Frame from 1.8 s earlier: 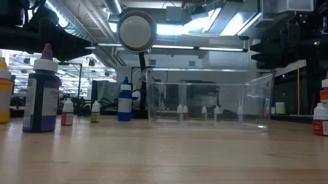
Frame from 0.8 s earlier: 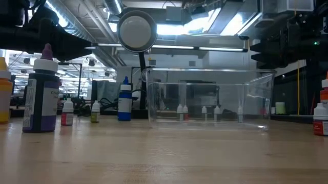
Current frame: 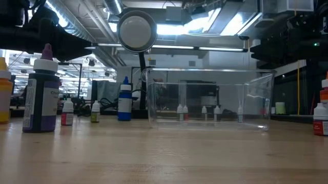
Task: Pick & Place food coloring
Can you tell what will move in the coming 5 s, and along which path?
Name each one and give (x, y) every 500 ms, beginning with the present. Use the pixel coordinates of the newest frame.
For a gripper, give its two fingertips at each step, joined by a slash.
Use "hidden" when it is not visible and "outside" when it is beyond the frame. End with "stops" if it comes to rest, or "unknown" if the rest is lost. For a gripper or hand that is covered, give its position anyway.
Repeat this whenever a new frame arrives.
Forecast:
robot's right gripper: (251, 52)/(253, 58) (251, 50)/(253, 60) (252, 48)/(253, 62) (253, 37)/(252, 57) (247, 13)/(249, 32) outside/(238, 7) outside/(223, 2) (206, 13)/(208, 23) (205, 42)/(204, 46) (204, 73)/(206, 74) (202, 87)/(203, 90)

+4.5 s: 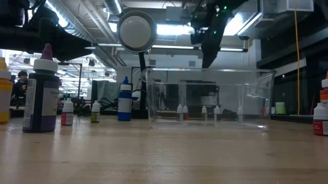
robot's right gripper: (204, 73)/(206, 74) (202, 87)/(203, 90) (207, 101)/(206, 103) (206, 110)/(204, 111) (206, 117)/(204, 117) (209, 118)/(207, 118) (204, 114)/(202, 114) stops

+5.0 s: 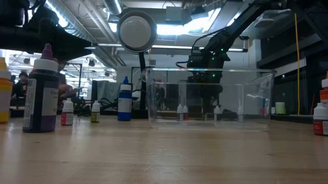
small green food coloring bottle: (204, 113) (204, 98) (206, 80) (215, 62) (223, 52) (231, 78) (233, 96) (233, 108) (233, 113) stops
robot's right gripper: (205, 115)/(204, 115) (204, 98)/(204, 98) (208, 75)/(208, 75) (220, 48)/(220, 50) (223, 54)/(223, 56) (231, 84)/(230, 85) (232, 99)/(231, 99) (233, 113)/(231, 112) (234, 115)/(232, 115) (232, 101)/(228, 101) (225, 60)/(219, 67)

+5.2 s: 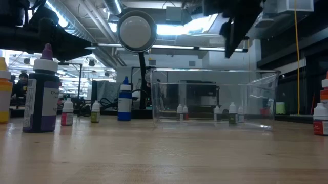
robot's right gripper: (240, 48)/(234, 57) (292, 30)/(278, 45) outside/(306, 64) outside/(314, 89) (325, 99)/(296, 97) outside/(298, 114) outside/(298, 118) (324, 124)/(304, 120) (326, 124)/(307, 120) (319, 122)/(313, 121) outside

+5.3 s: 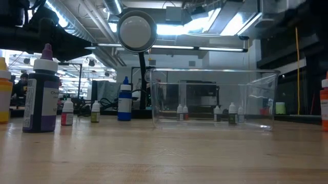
small red food coloring bottle: hidden (266, 35) (239, 58) (209, 88) (214, 100) (219, 109) (220, 111) stops
robot's right gripper: outside (291, 23)/(285, 27) (232, 60)/(230, 61) (210, 89)/(209, 89) (213, 105)/(213, 104) (218, 109)/(217, 107) (217, 105)/(216, 103) (215, 74)/(215, 74) (205, 66)/(208, 67) (198, 73)/(205, 74) (189, 85)/(199, 87)

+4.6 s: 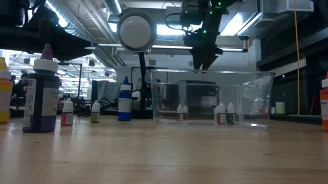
small red food coloring bottle: (186, 113) (186, 113) (186, 113) (186, 113) (186, 113) (190, 107) (195, 102) (205, 91) (224, 72) (236, 66) (239, 74)
robot's right gripper: (196, 74)/(203, 74) (189, 91)/(199, 92) (179, 98)/(191, 100) (177, 105)/(188, 106) (178, 111)/(189, 112) (181, 112)/(187, 112) (187, 109)/(190, 109) (205, 87)/(207, 87) (226, 71)/(227, 71) (238, 62)/(238, 63) (242, 73)/(244, 73)

